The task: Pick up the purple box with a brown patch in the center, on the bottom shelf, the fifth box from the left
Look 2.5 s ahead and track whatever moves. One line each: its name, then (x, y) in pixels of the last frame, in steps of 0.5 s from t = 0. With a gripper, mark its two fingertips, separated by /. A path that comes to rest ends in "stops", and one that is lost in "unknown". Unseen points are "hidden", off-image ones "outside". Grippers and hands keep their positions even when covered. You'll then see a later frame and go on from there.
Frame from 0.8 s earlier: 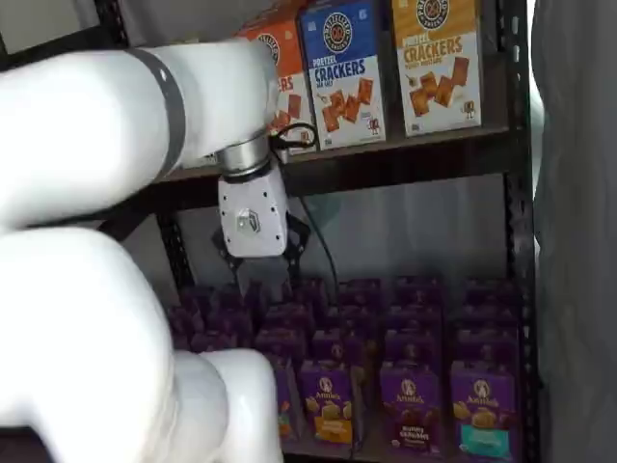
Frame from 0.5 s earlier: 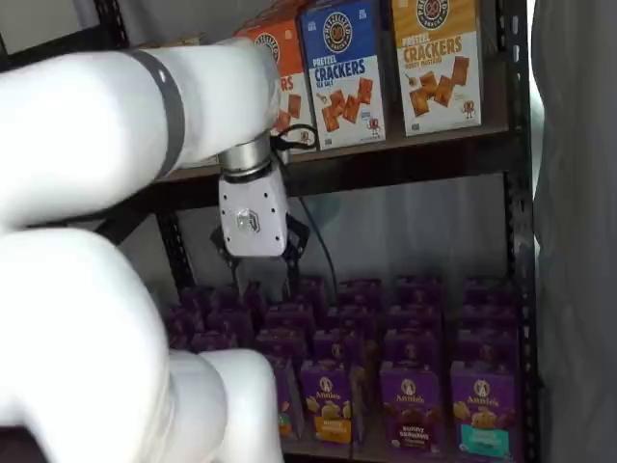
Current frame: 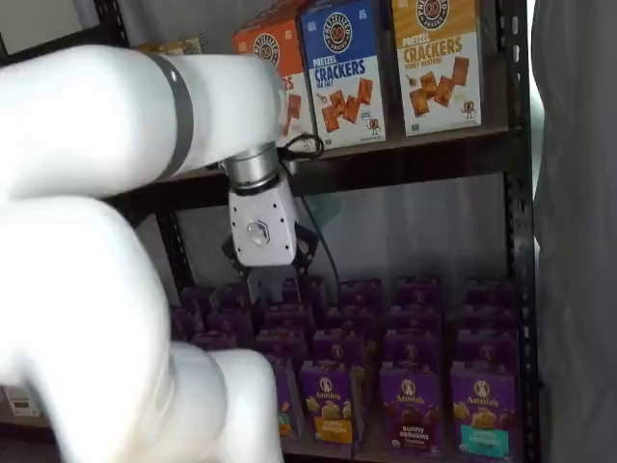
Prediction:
gripper: (258, 295)/(304, 294) (274, 313)/(319, 313) (296, 332)/(340, 334) (314, 358)/(356, 359) (330, 379)/(370, 380) (337, 382)/(376, 383)

